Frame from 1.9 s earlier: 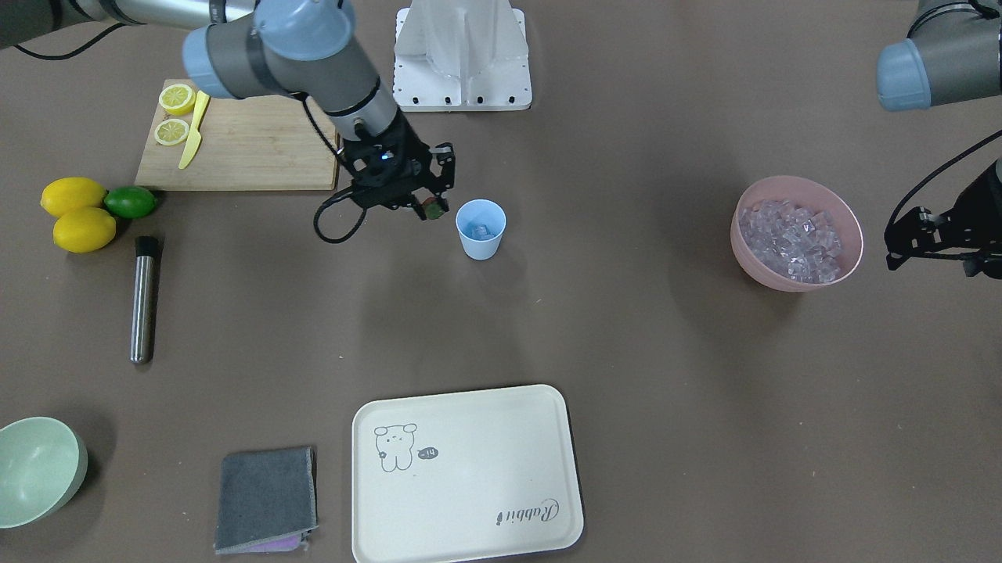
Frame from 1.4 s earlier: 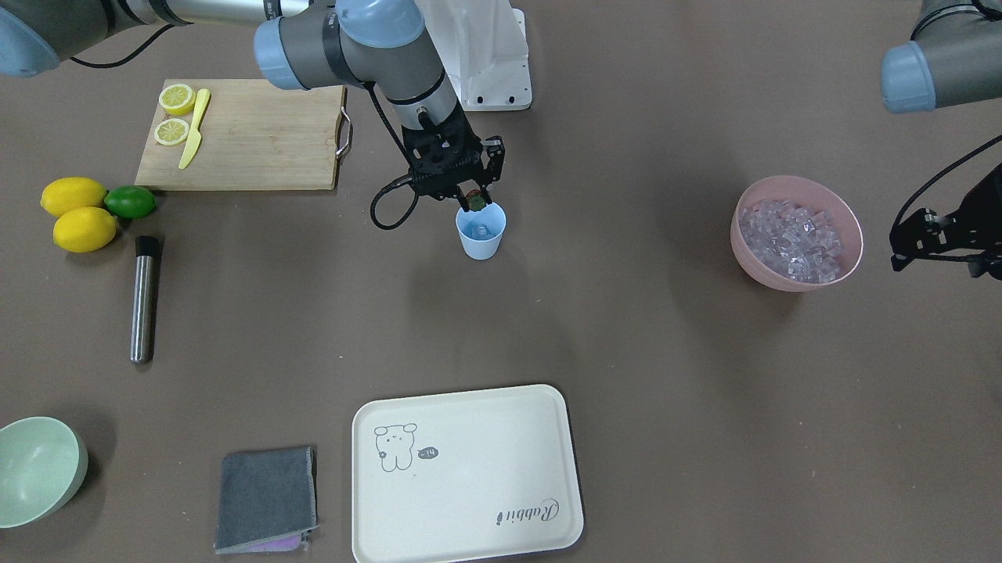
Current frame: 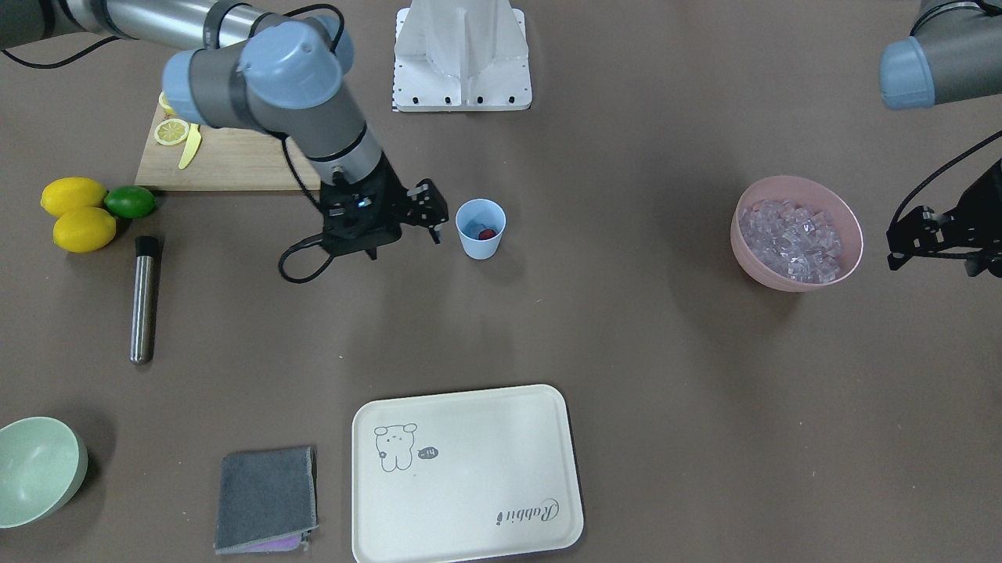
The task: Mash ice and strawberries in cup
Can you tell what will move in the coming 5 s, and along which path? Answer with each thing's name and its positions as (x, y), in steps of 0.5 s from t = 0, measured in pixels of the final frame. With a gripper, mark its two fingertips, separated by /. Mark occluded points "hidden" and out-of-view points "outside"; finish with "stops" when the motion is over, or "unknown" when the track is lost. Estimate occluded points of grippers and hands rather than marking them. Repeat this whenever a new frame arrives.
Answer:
steel muddler with black tip: (144, 299) (144, 299) (144, 299) (144, 299) (144, 299) (144, 299) (147, 298) (191, 281) (281, 247) (370, 213) (421, 203)
robot's right gripper: (449, 239)/(390, 254) (266, 299)/(205, 314) (173, 324)/(114, 333) (158, 339)/(110, 346) (164, 334)/(124, 340) (169, 330)/(136, 334) (170, 329)/(153, 332) (177, 329)/(160, 333) (246, 291)/(227, 300) (379, 230)/(361, 244) (467, 185)/(450, 202)

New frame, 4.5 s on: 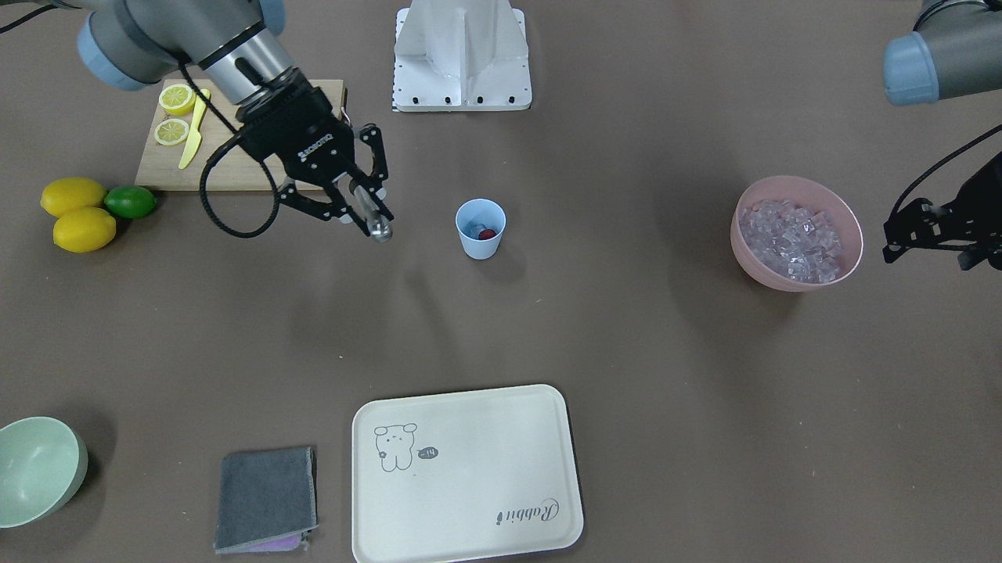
steel muddler with black tip: (370, 213) (421, 203) (472, 193) (507, 189) (502, 201) (497, 211) (495, 218) (495, 216) (499, 202) (499, 204) (495, 218)
robot's right gripper: (378, 231)/(360, 244) (467, 186)/(450, 202) (511, 167)/(494, 185) (533, 186)/(517, 204) (525, 195)/(510, 213) (524, 204)/(510, 221) (519, 215)/(505, 231) (521, 214)/(508, 231) (525, 190)/(511, 208) (520, 203)/(506, 220) (518, 218)/(504, 234)

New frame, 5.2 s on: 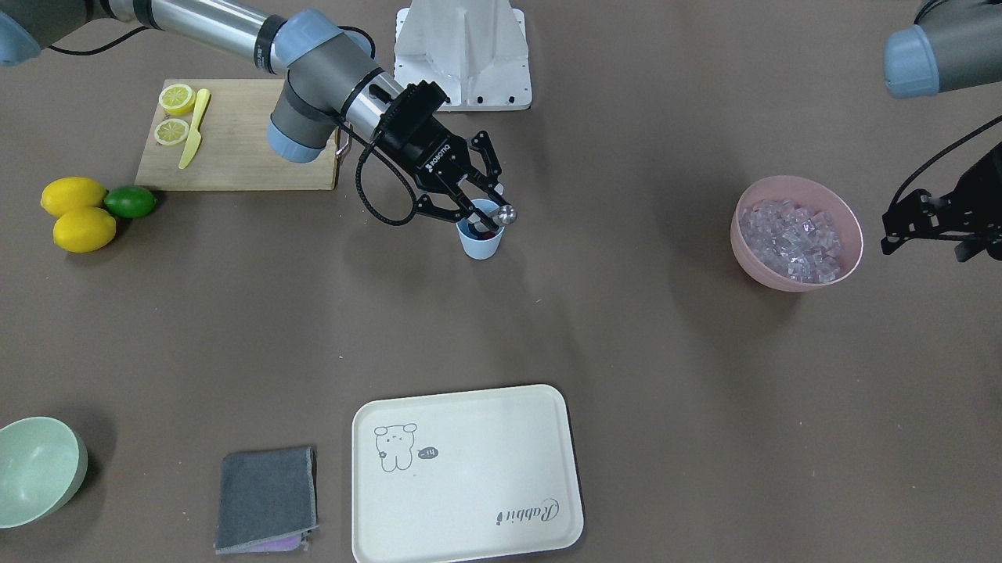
steel muddler with black tip: (493, 224) (401, 243) (309, 262) (220, 277) (136, 285) (110, 289) (115, 291) (120, 292) (126, 295) (133, 298) (135, 299)
robot's left gripper: (956, 256)/(886, 249) (955, 252)/(886, 247) (955, 254)/(885, 249) (953, 251)/(883, 247) (953, 252)/(882, 250) (957, 254)/(885, 251) (956, 254)/(885, 252) (954, 256)/(882, 254) (952, 257)/(880, 254) (953, 258)/(881, 255) outside/(940, 255)
robot's right gripper: (519, 220)/(504, 236) (514, 202)/(499, 219) (421, 238)/(401, 256) (186, 314)/(167, 324) (108, 322)/(91, 326) (137, 322)/(120, 322) (142, 322)/(126, 324) (142, 325)/(125, 326) (143, 326)/(122, 328) (140, 327)/(86, 330) (32, 328)/outside

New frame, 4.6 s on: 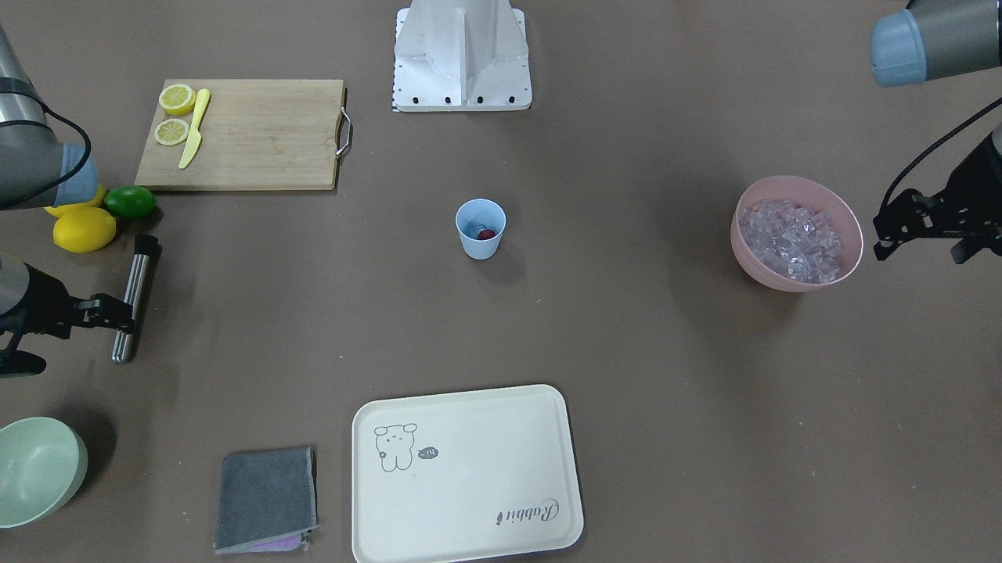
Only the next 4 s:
robot's left gripper: (956, 258)/(884, 256) outside/(975, 255) outside outside outside outside outside outside outside
robot's right gripper: (121, 329)/(63, 332) outside outside outside outside outside outside outside outside

